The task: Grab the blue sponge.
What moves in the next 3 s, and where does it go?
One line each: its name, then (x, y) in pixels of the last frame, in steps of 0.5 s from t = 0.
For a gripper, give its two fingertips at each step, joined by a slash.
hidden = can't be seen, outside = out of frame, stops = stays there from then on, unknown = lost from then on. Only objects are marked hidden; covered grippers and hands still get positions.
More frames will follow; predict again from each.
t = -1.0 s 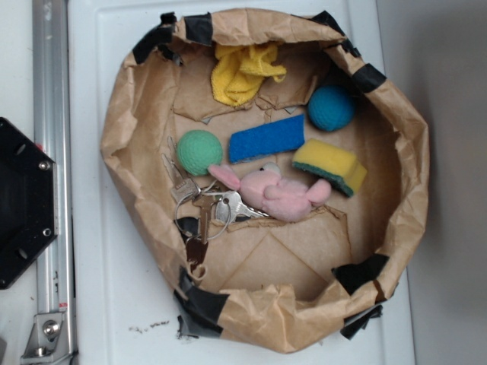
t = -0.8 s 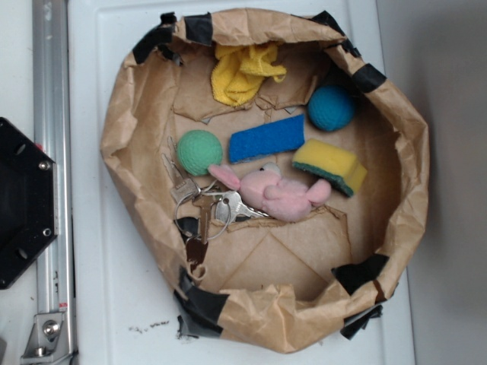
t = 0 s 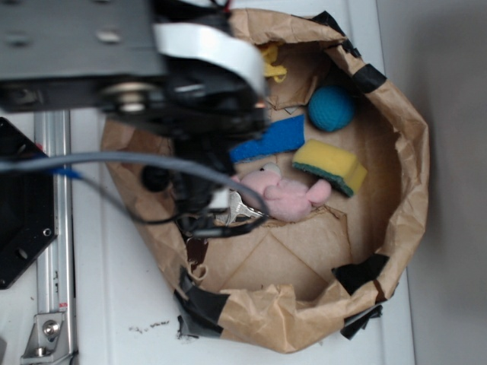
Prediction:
blue sponge: (267, 138) (267, 138) (267, 140) (266, 143) (260, 157) (237, 212) hidden
pink plush bunny: (274, 193) (274, 193) (275, 194) (271, 199) (247, 212) (216, 246) (219, 252)
yellow and green sponge: (330, 166) (330, 166) (347, 169) (346, 173) (335, 185) (335, 185) hidden
bunch of keys: (206, 211) (206, 211) (206, 211) (204, 211) (192, 207) (188, 208) (187, 208)
black robot gripper: (189, 135)/(248, 137) (243, 132)/(301, 136) (275, 129)/(331, 139) (271, 133)/(321, 144) (248, 150)/(298, 160) (230, 198)/(282, 204) (232, 211)/(297, 216)

